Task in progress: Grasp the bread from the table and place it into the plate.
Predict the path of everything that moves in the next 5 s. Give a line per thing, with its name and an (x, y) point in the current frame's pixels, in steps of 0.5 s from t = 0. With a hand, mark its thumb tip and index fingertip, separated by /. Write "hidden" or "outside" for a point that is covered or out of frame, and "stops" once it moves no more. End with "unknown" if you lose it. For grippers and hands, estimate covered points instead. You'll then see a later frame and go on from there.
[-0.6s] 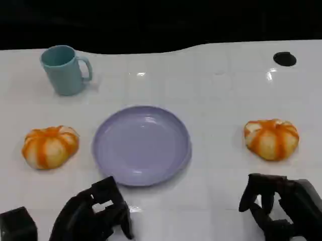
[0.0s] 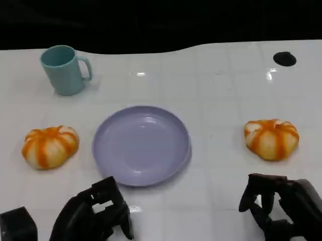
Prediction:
orange striped bread: (271, 140) (271, 140) (271, 140) (271, 140) (271, 140) (271, 140) (271, 140) (270, 138) (264, 133) (225, 131) (190, 133)
right robot hand: (252, 205)/(242, 210) (254, 194)/(240, 189) (257, 184)/(238, 167) (266, 170)/(246, 140) (268, 172)/(247, 128) (272, 167)/(249, 124) (268, 169)/(250, 128) (263, 159)/(248, 128) (254, 157)/(243, 133) (218, 156)/(208, 131) (185, 157)/(174, 133)

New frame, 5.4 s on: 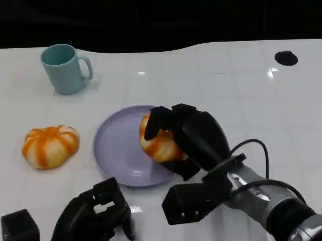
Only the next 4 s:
orange striped bread: (164, 138) (155, 143) (144, 158) stops
right robot hand: (160, 162)/(147, 138) (155, 166)/(134, 132) (152, 167)/(134, 123) (171, 169)/(152, 129) (205, 173)/(189, 163) (233, 184)/(224, 191) (240, 191)/(231, 198) (247, 198)/(238, 205) (253, 204)/(243, 210)

